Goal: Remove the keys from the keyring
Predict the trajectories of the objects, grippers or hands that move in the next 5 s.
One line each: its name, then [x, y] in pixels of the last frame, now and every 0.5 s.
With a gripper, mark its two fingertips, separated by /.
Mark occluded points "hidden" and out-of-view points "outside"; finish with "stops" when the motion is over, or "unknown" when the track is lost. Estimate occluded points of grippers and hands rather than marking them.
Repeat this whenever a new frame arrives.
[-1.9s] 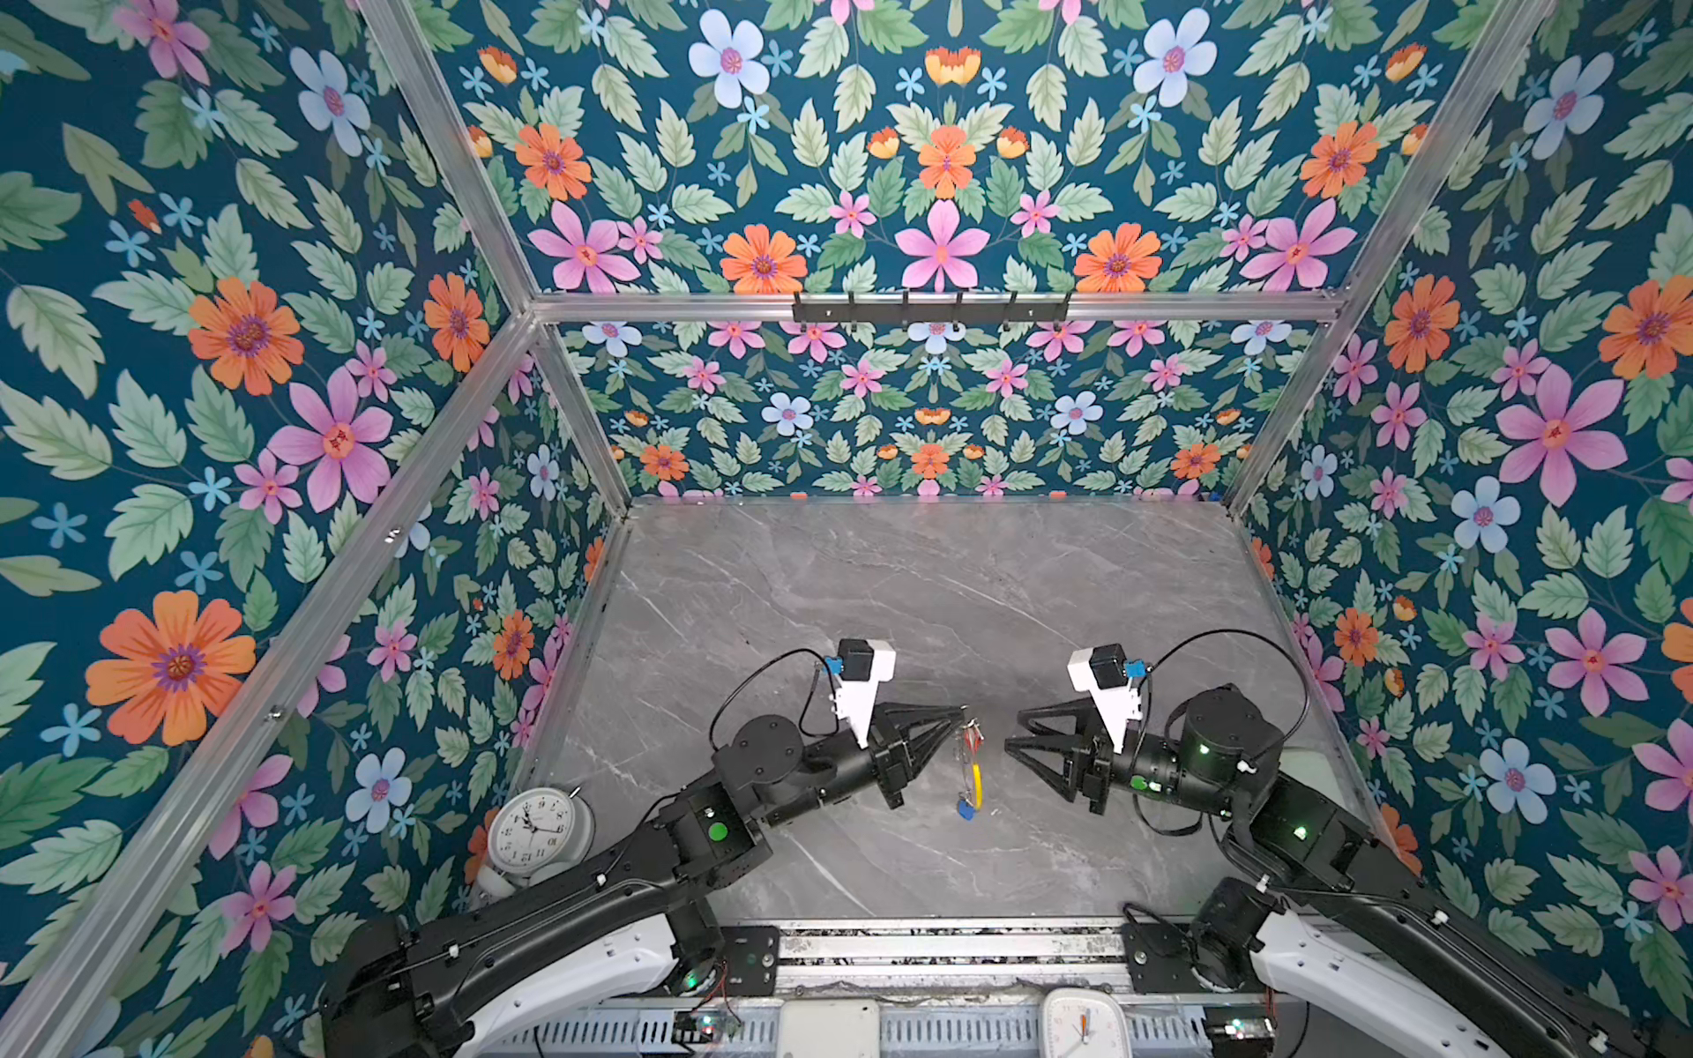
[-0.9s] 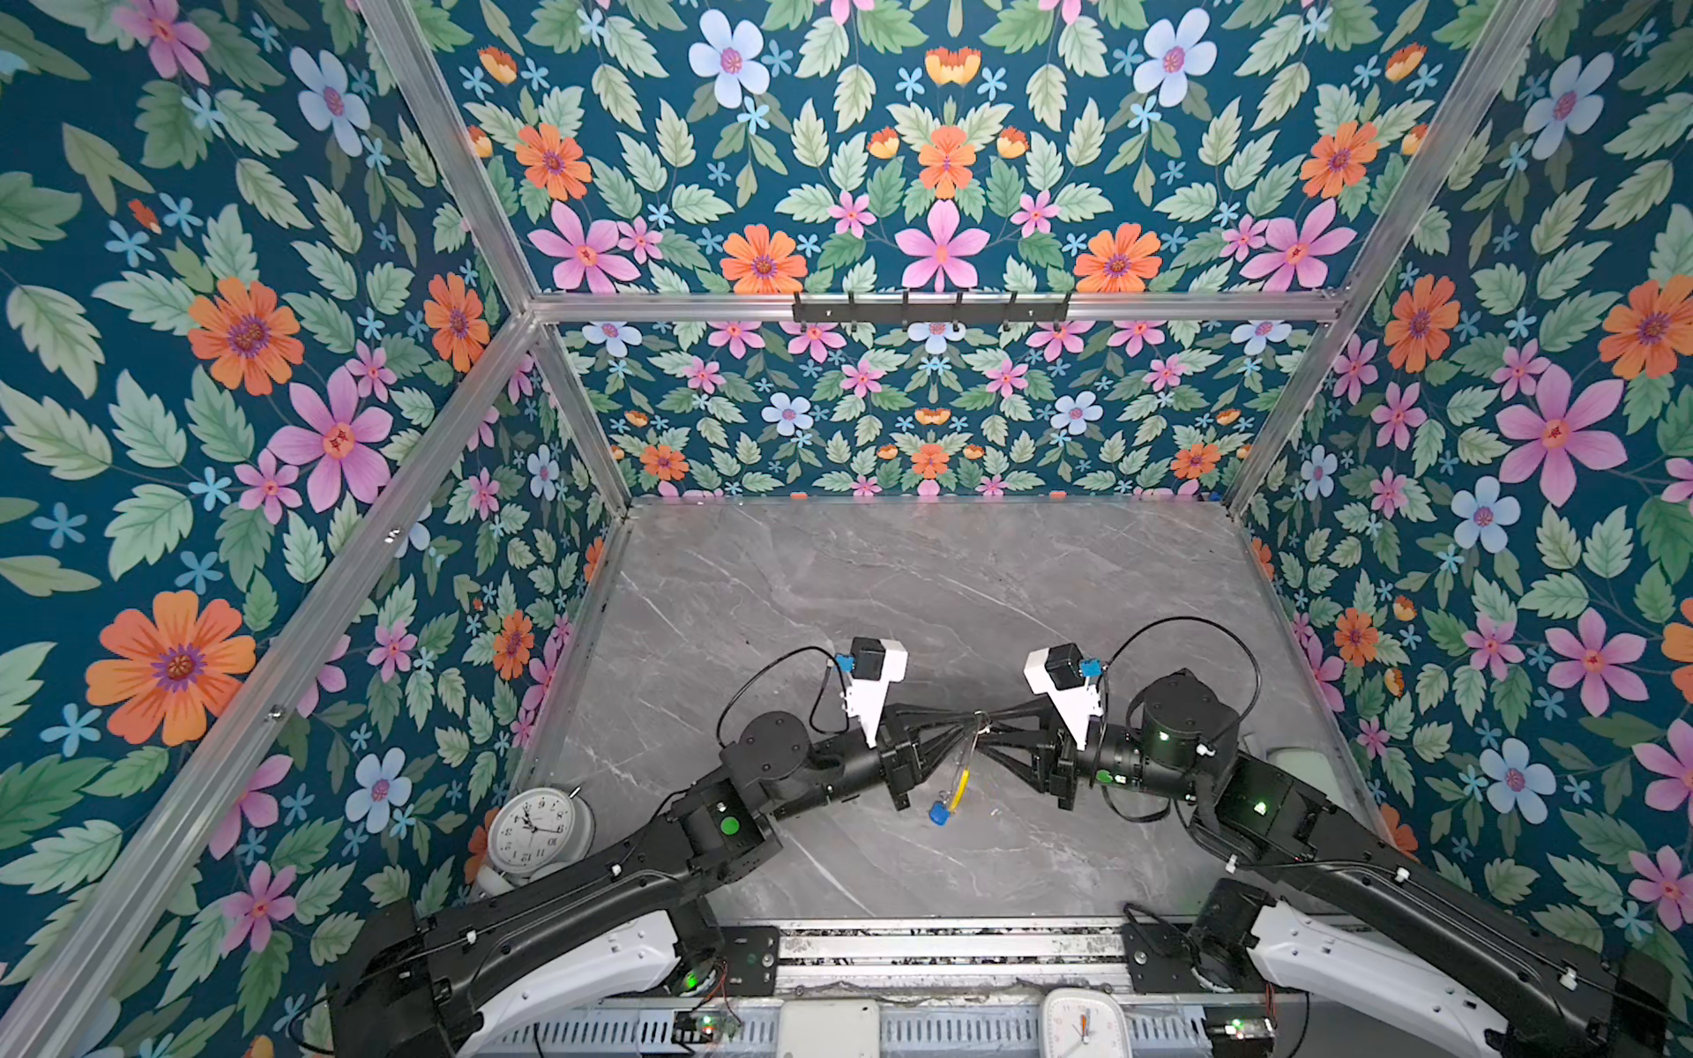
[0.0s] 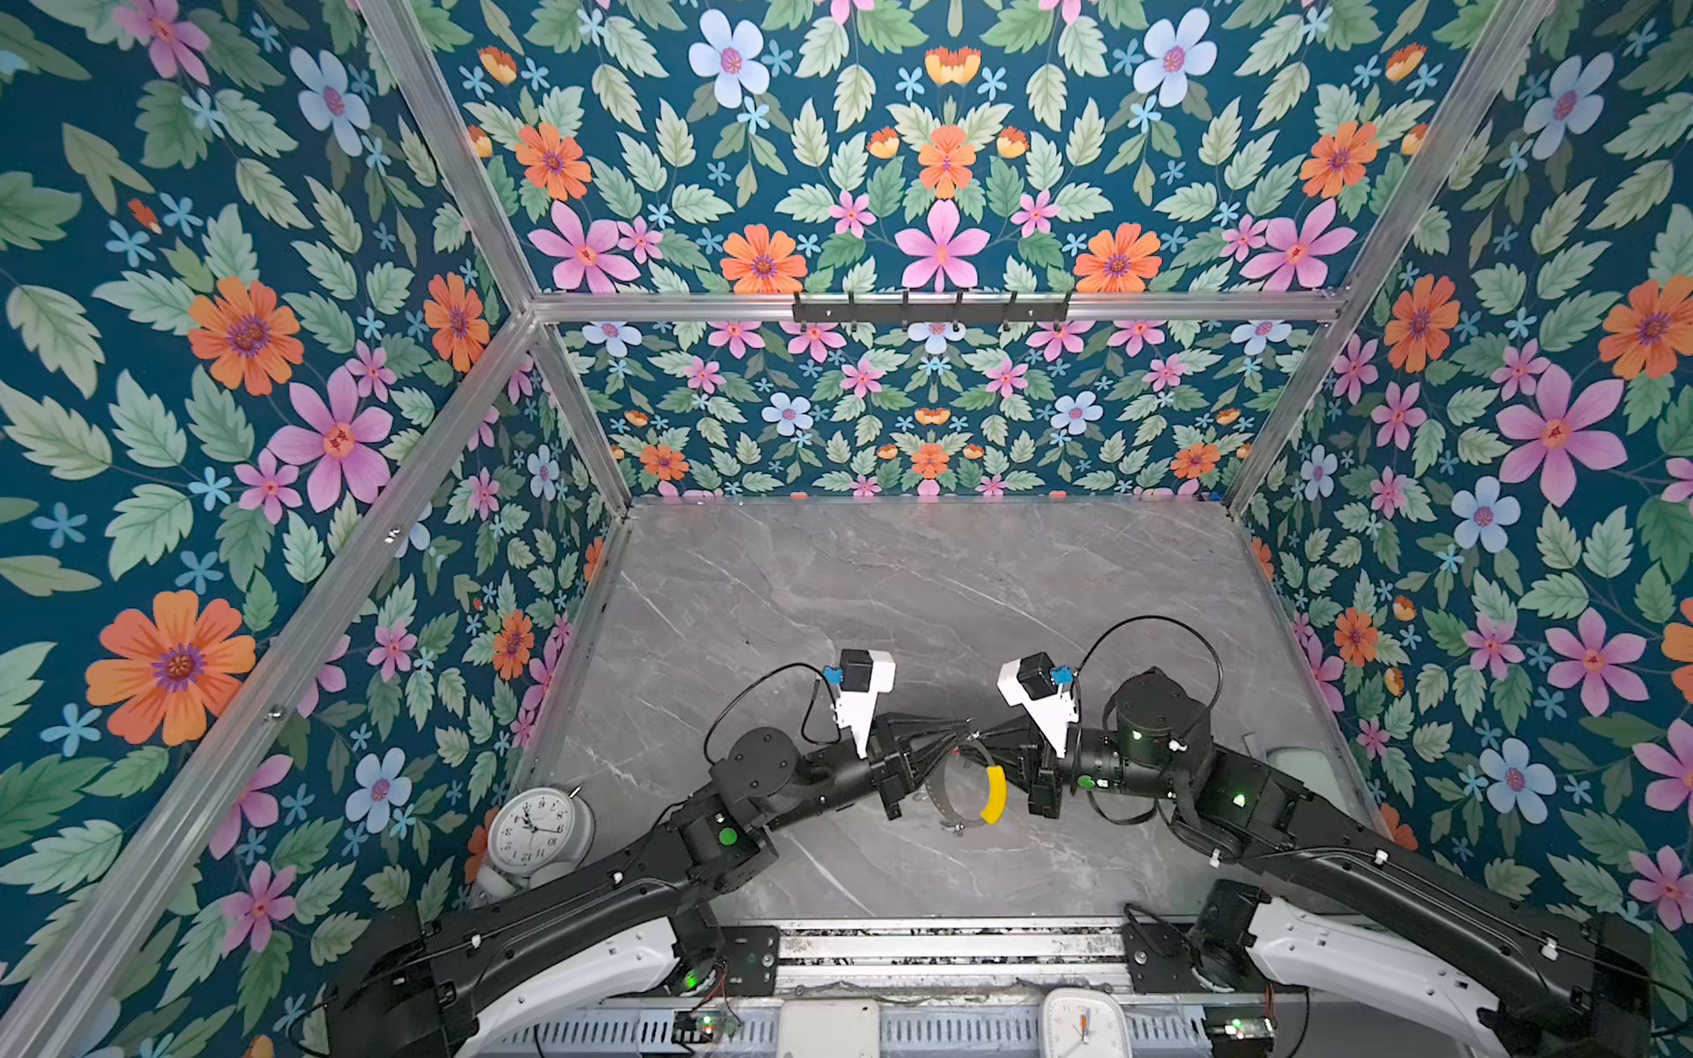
red-headed key: [973, 751] [973, 759] [973, 761] [973, 764] [976, 767] [979, 772] [983, 777] [987, 783] [974, 773] [965, 753] [963, 750]
blue-headed key: [955, 825] [963, 807] [966, 832] [969, 857] [961, 852] [946, 827] [936, 816] [936, 825] [969, 831] [934, 810] [952, 854]
robot's left gripper: [968, 726]/[968, 726] [971, 735]/[971, 735] [966, 743]/[966, 743] [962, 737]/[962, 738] [955, 725]/[960, 744] [959, 733]/[970, 754] [972, 753]/[977, 763] [983, 761]/[984, 762] [972, 745]/[972, 745] [966, 722]/[966, 722] [964, 721]/[964, 721]
robot's right gripper: [960, 751]/[961, 749] [1001, 763]/[1009, 731] [983, 741]/[985, 717] [972, 747]/[972, 735] [974, 742]/[974, 741] [979, 751]/[980, 750] [982, 757]/[982, 756] [983, 762]/[984, 761] [994, 756]/[1000, 727] [969, 753]/[977, 724] [964, 742]/[966, 736]

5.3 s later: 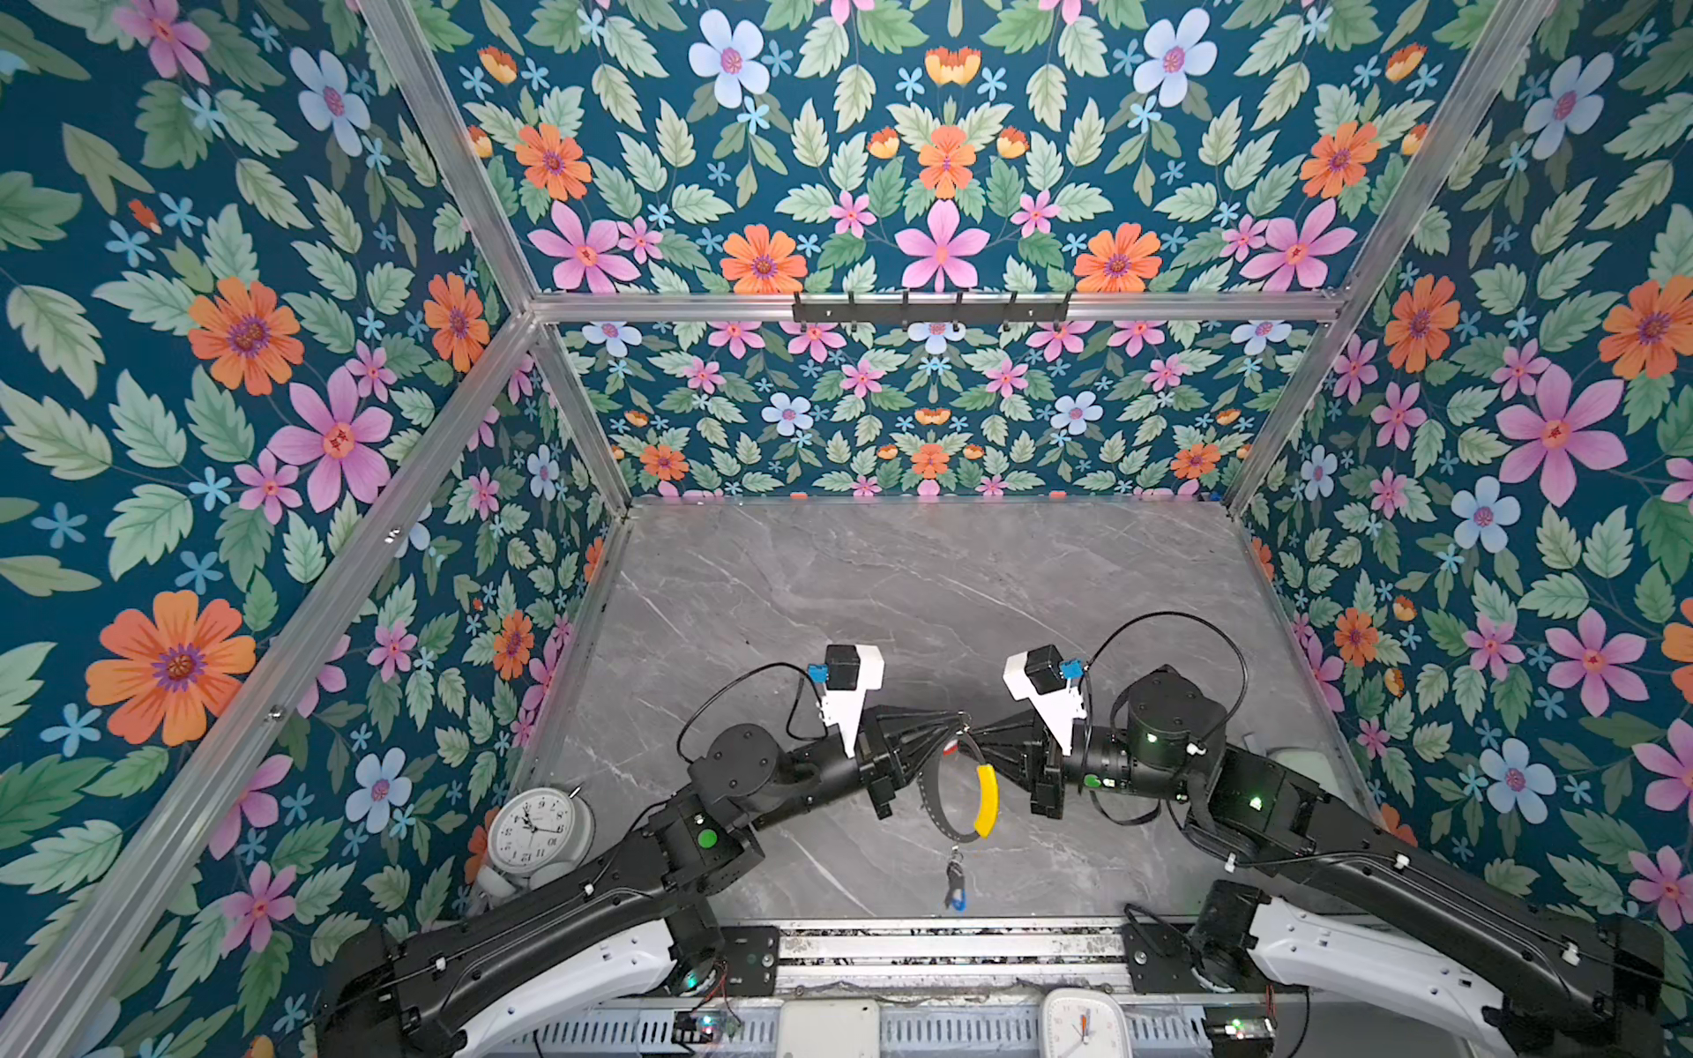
red-headed key: [955, 749] [952, 756] [966, 770] [966, 778] [962, 781] [974, 786] [984, 789] [977, 784] [971, 780] [965, 768] [959, 752]
blue-headed key: [955, 889] [910, 891] [915, 838] [968, 812] [931, 863] [969, 828] [1006, 858] [993, 860] [981, 862] [973, 837] [967, 794]
robot's left gripper: [961, 719]/[961, 719] [959, 727]/[959, 727] [961, 741]/[961, 741] [960, 749]/[960, 749] [959, 749]/[959, 749] [961, 741]/[967, 762] [971, 757]/[978, 776] [980, 770]/[980, 771] [966, 759]/[966, 759] [953, 729]/[953, 729] [953, 720]/[954, 720]
robot's right gripper: [959, 745]/[959, 744] [956, 766]/[959, 755] [988, 767]/[993, 733] [959, 755]/[961, 743] [960, 756]/[960, 754] [979, 760]/[980, 759] [985, 774]/[985, 773] [984, 774]/[984, 772] [980, 769]/[985, 739] [968, 765]/[975, 732] [955, 758]/[963, 727]

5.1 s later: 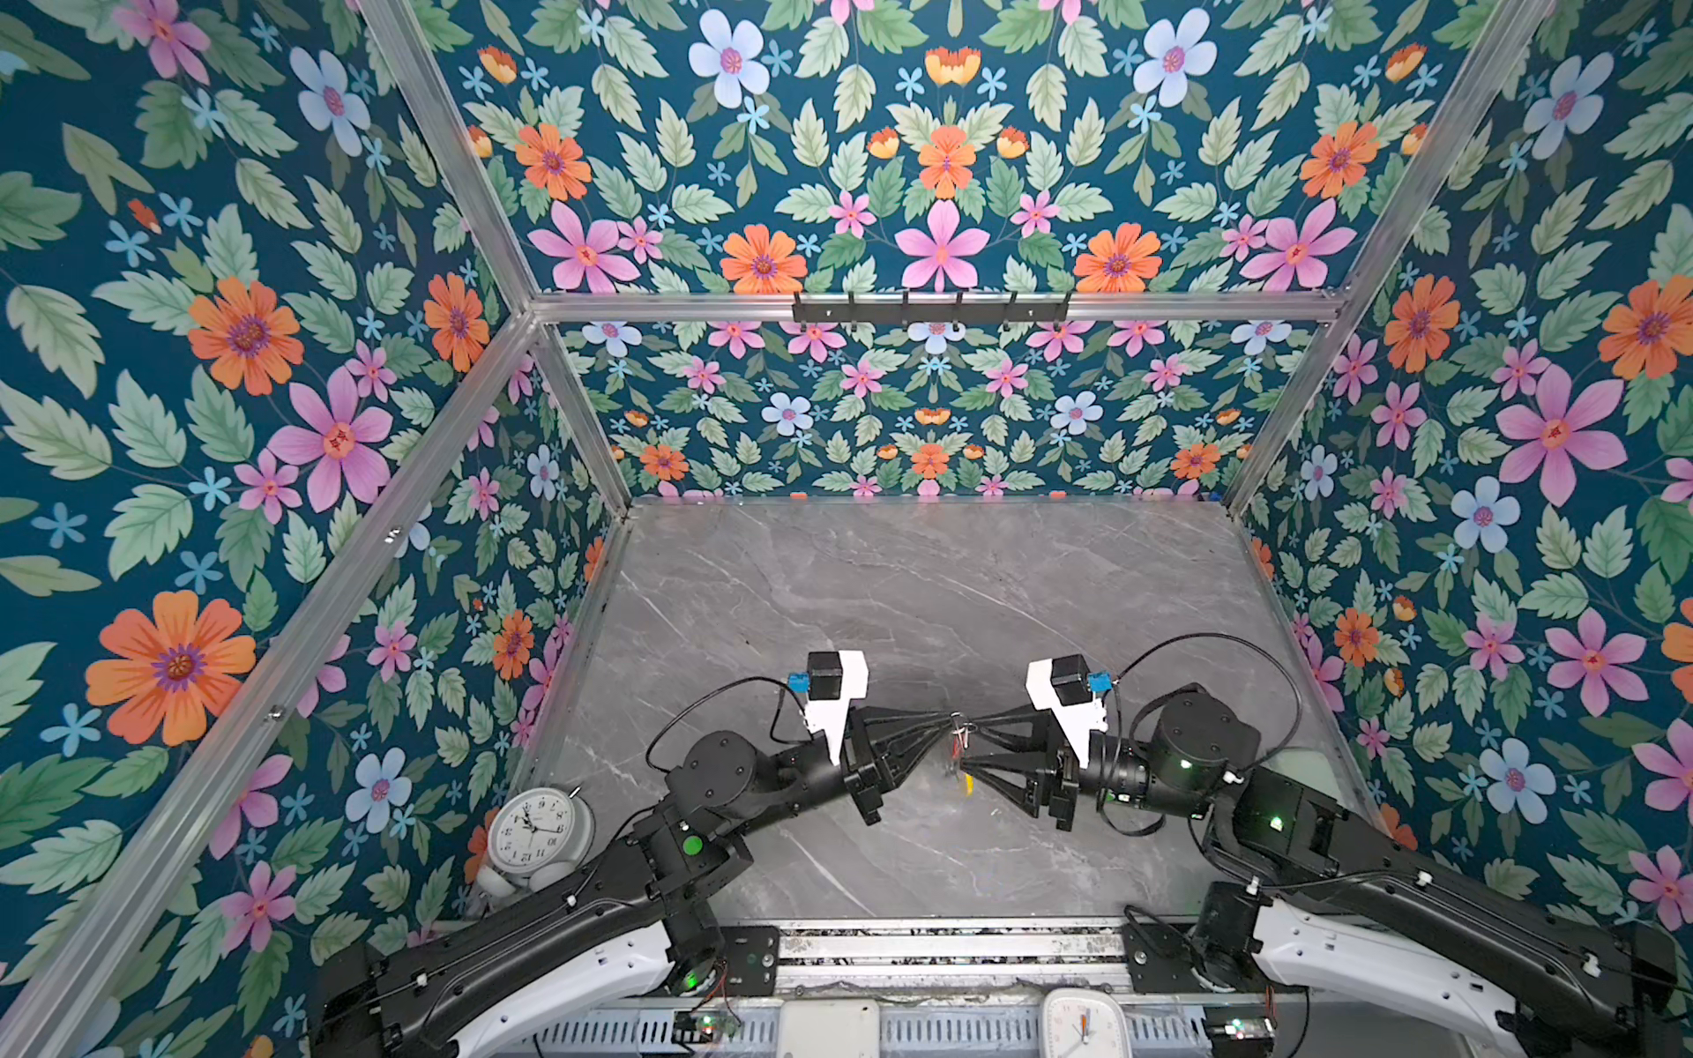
large metal keyring with yellow sleeve: [963, 756] [956, 774] [959, 768] [957, 778] [954, 783] [957, 789] [959, 794] [970, 787] stops
red-headed key: [958, 749] [964, 751] [960, 751] [951, 753] [948, 758] [954, 765] [960, 772] stops
blue-headed key: [966, 786] [958, 840] [953, 808] [956, 851] [955, 867] [955, 860] [955, 854] [968, 839] [954, 843] [957, 844] [970, 824]
robot's left gripper: [952, 720]/[952, 720] [952, 722]/[952, 722] [955, 722]/[955, 722] [950, 718]/[950, 718] [951, 722]/[951, 722] [954, 734]/[954, 734] [957, 742]/[957, 742] [956, 737]/[959, 748] [958, 732]/[970, 759] [975, 750]/[980, 762] [976, 755]/[976, 755]
robot's right gripper: [962, 762]/[969, 729] [977, 755]/[987, 724] [953, 760]/[962, 732] [955, 746]/[956, 743] [944, 755]/[945, 753] [987, 765]/[996, 728] [965, 751]/[966, 740] [971, 749]/[971, 748] stops

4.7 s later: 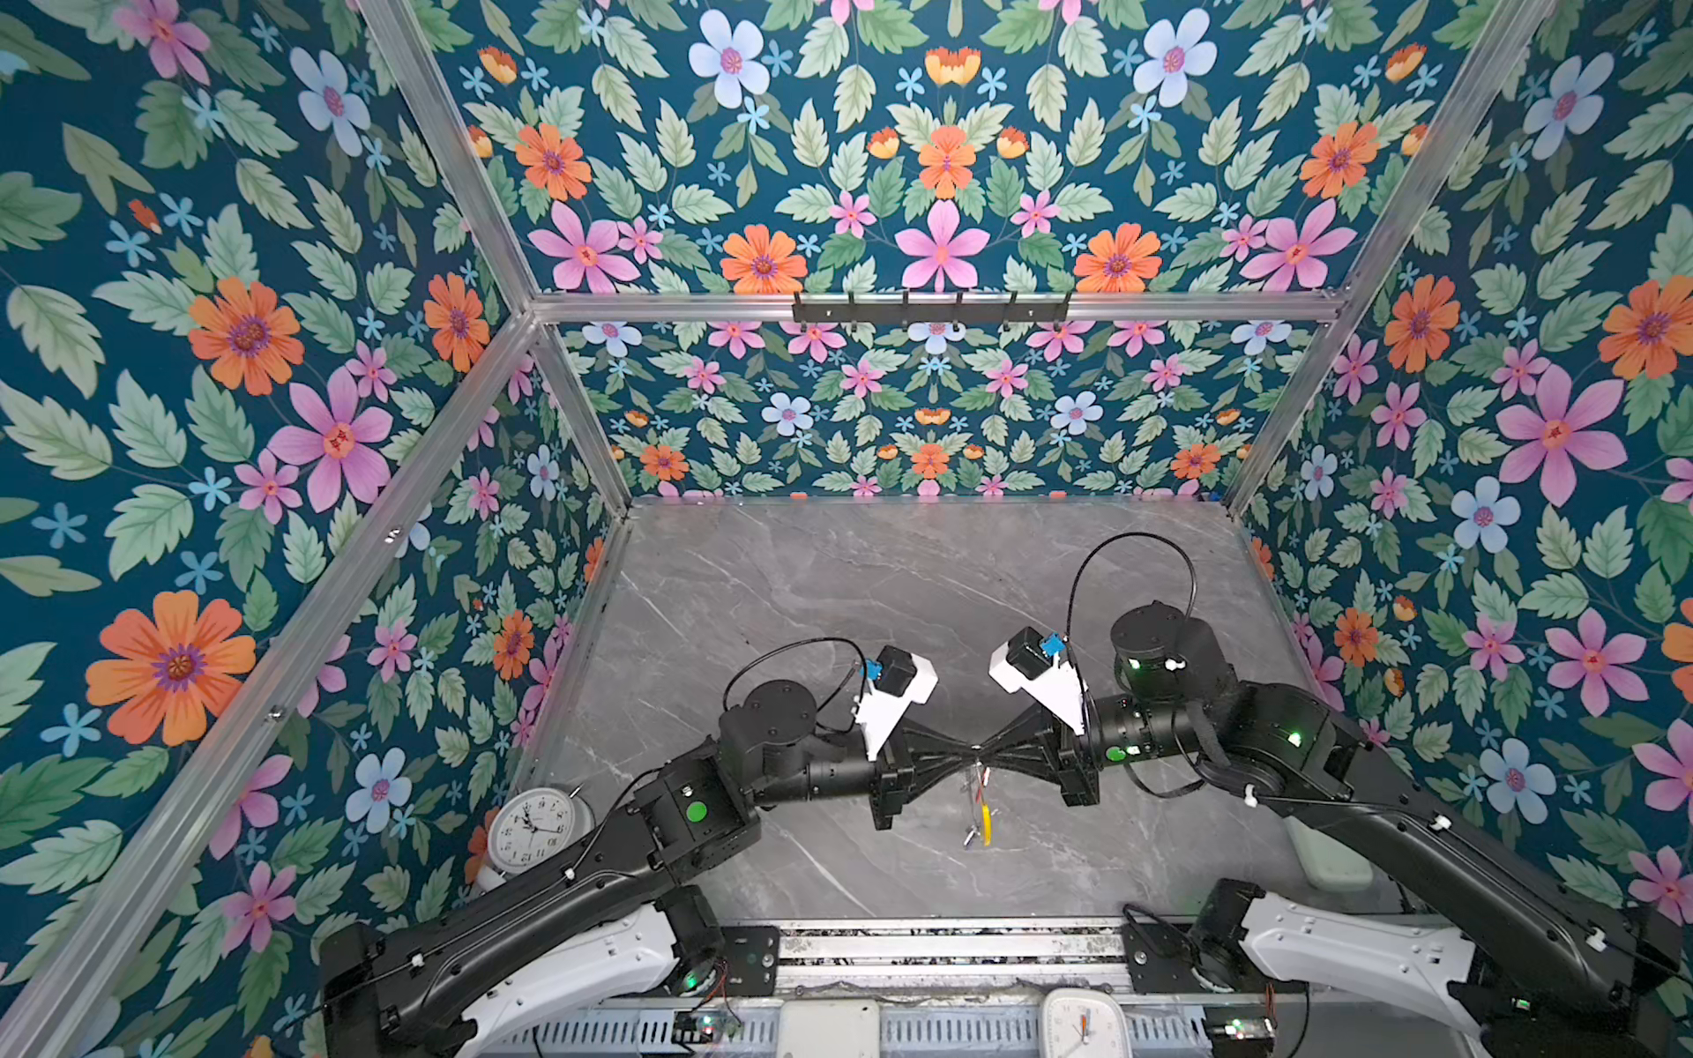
large metal keyring with yellow sleeve: [981, 801] [968, 786] [947, 767] [945, 765] [945, 769] [946, 779] [955, 783] [944, 789] [945, 803] stops
red-headed key: [976, 786] [971, 767] [955, 741] [945, 736] [941, 738] [945, 751] [950, 766] stops
blue-headed key: [968, 838] [971, 815] [918, 820] [925, 828] [932, 829] [941, 819] [967, 810] [942, 823] [918, 849] [926, 859] [935, 858]
robot's left gripper: [978, 758]/[978, 758] [967, 743]/[967, 743] [953, 718]/[953, 718] [945, 716]/[945, 716] [942, 714]/[942, 714] [937, 725]/[937, 725] [945, 741]/[945, 741] [947, 748]/[947, 748] [947, 744]/[949, 750] [951, 738]/[961, 762] [962, 759]/[966, 768]
robot's right gripper: [980, 756]/[981, 755] [981, 756]/[988, 726] [952, 748]/[964, 718] [951, 728]/[955, 719] [940, 746]/[940, 744] [963, 768]/[972, 741] [967, 743]/[972, 716] [953, 757]/[953, 748] [955, 753]/[955, 752] [966, 760]/[966, 759] [968, 763]/[968, 762]

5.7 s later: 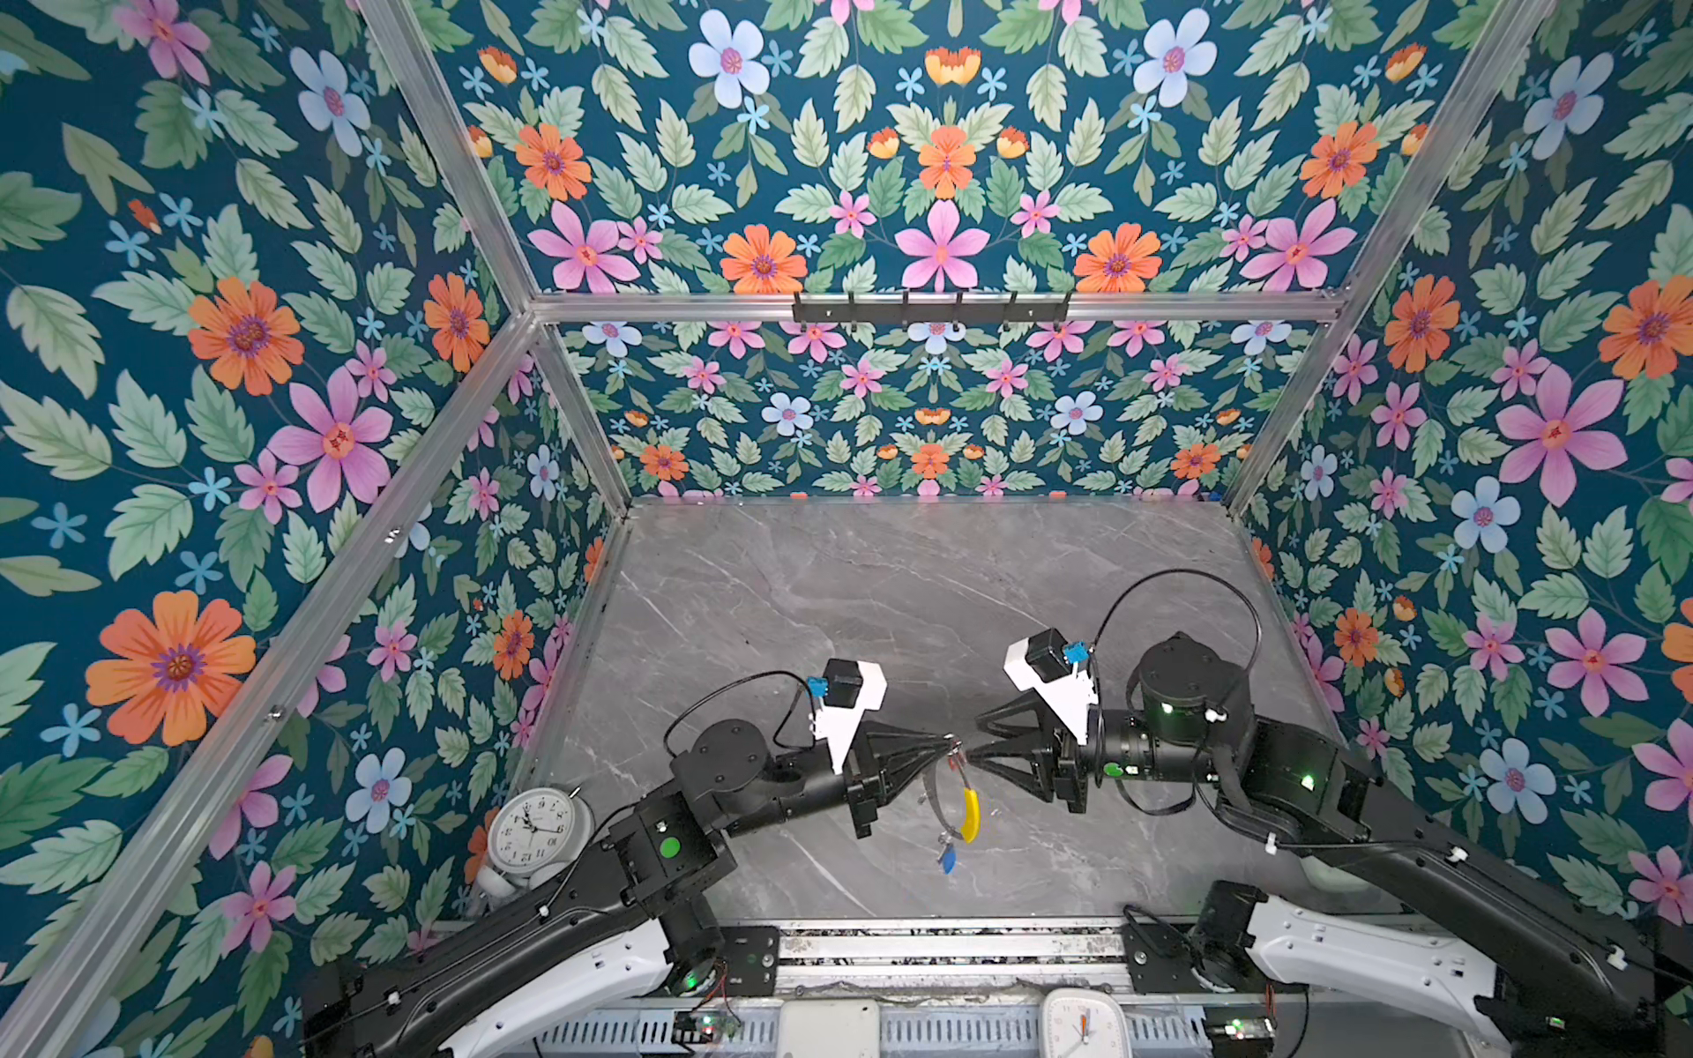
large metal keyring with yellow sleeve: [952, 793] [944, 777] [937, 766] [931, 768] [910, 781] [915, 770] [944, 783] [955, 786] [944, 786] [963, 799] [960, 807]
red-headed key: [958, 767] [949, 751] [942, 740] [931, 741] [925, 751] [936, 751] [952, 759] [955, 770] [955, 770] [963, 778] [960, 788]
blue-headed key: [947, 857] [935, 842] [930, 825] [915, 833] [888, 839] [886, 801] [931, 833] [950, 841] [939, 817] [955, 854] [944, 852]
robot's left gripper: [949, 744]/[949, 744] [936, 721]/[936, 722] [938, 718]/[938, 718] [931, 715]/[931, 715] [932, 718]/[932, 719] [930, 723]/[930, 723] [944, 736]/[944, 736] [948, 742]/[948, 742] [951, 741]/[953, 744] [944, 726]/[957, 752] [964, 754]/[968, 762]
robot's right gripper: [968, 755]/[976, 726] [955, 756]/[967, 724] [941, 739]/[950, 719] [938, 737]/[939, 735] [921, 752]/[922, 750] [941, 775]/[949, 752] [980, 738]/[984, 711] [956, 753]/[956, 739] [957, 751]/[957, 749] [967, 759]/[967, 758] [971, 771]/[971, 770]

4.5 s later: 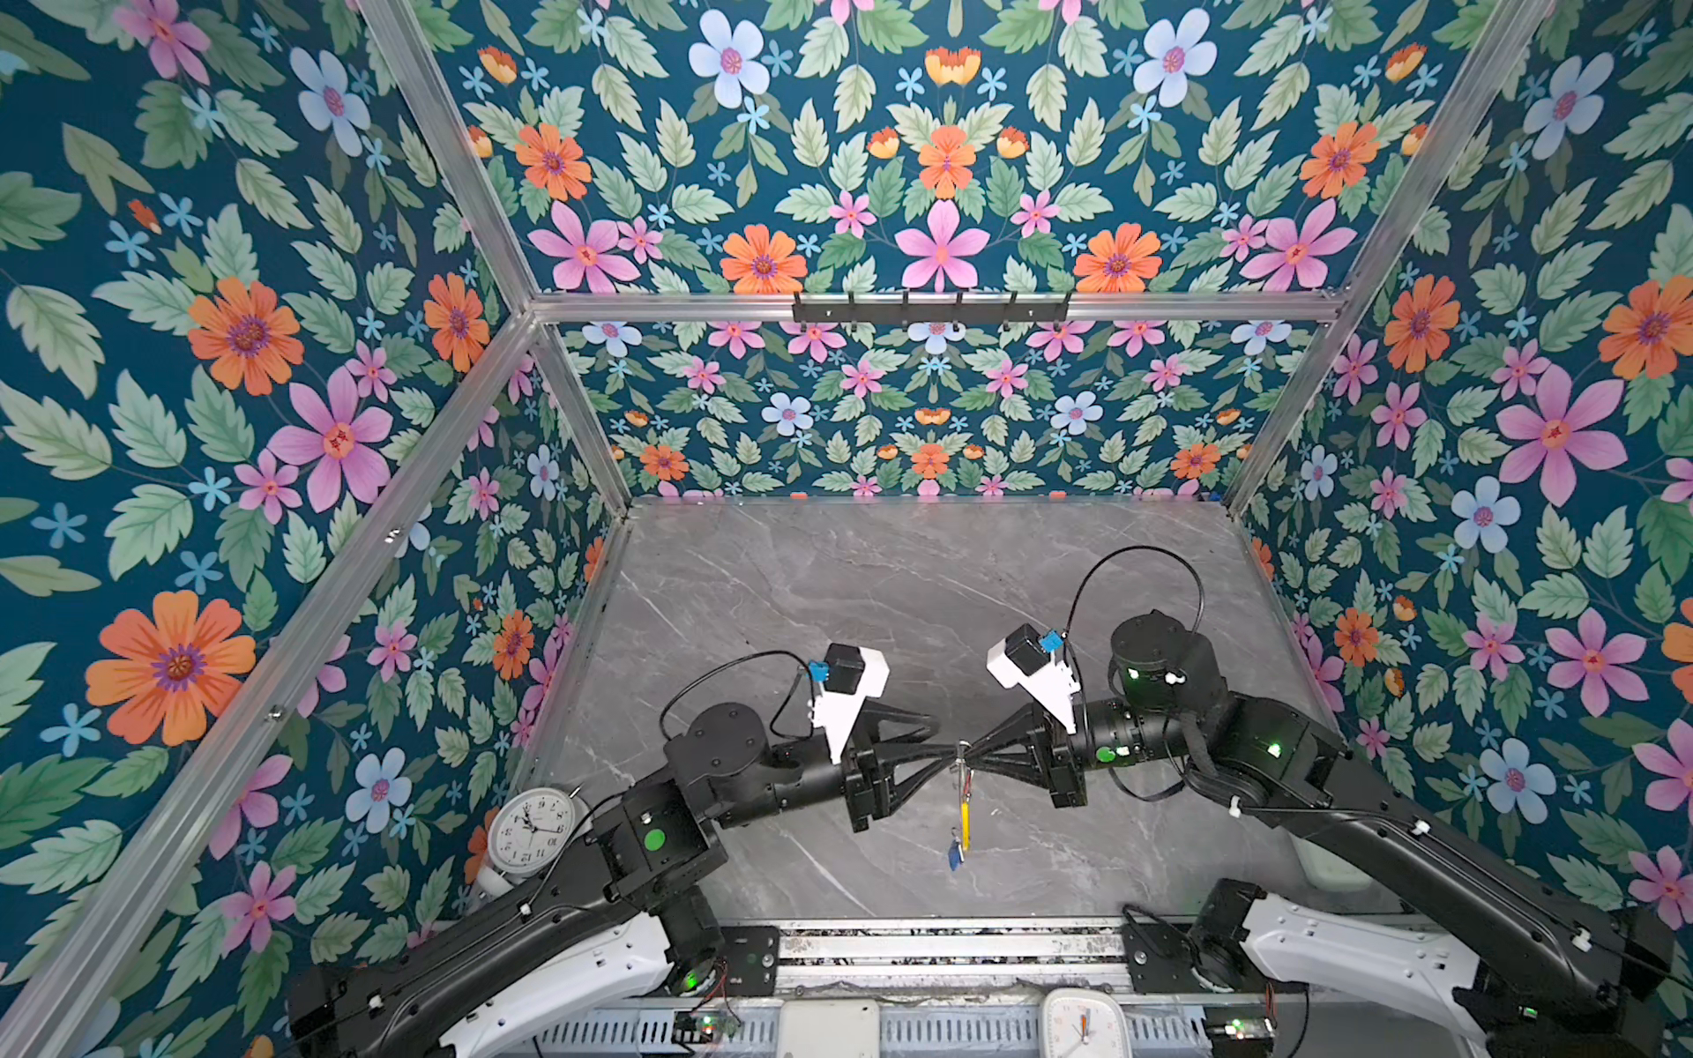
large metal keyring with yellow sleeve: [963, 799] [960, 807] [964, 812] [963, 806] [957, 784] [951, 768] [947, 769] [936, 769] [906, 774] [917, 760] [902, 754]
red-headed key: [963, 778] [960, 788] [964, 790] [962, 783] [954, 764] [947, 747] [946, 744] [938, 747] [929, 754] [963, 754] [1005, 743]
blue-headed key: [955, 854] [944, 852] [949, 858] [949, 850] [942, 820] [938, 801] [942, 823] [916, 829] [868, 851] [917, 826] [902, 817]
robot's left gripper: [944, 726]/[957, 752] [964, 754]/[968, 762] [969, 760]/[972, 768] [967, 766]/[967, 766] [948, 738]/[948, 738] [943, 721]/[943, 721] [943, 716]/[943, 716] [939, 717]/[939, 717] [937, 709]/[937, 709] [904, 711]/[904, 711] [886, 712]/[886, 712]
robot's right gripper: [967, 759]/[967, 758] [971, 771]/[971, 770] [973, 772]/[973, 771] [964, 780]/[968, 760] [970, 764]/[979, 734] [952, 755]/[962, 728] [937, 751]/[945, 733] [939, 745]/[940, 742] [914, 768]/[915, 766] [965, 753]/[966, 750] [1001, 755]/[1002, 754]

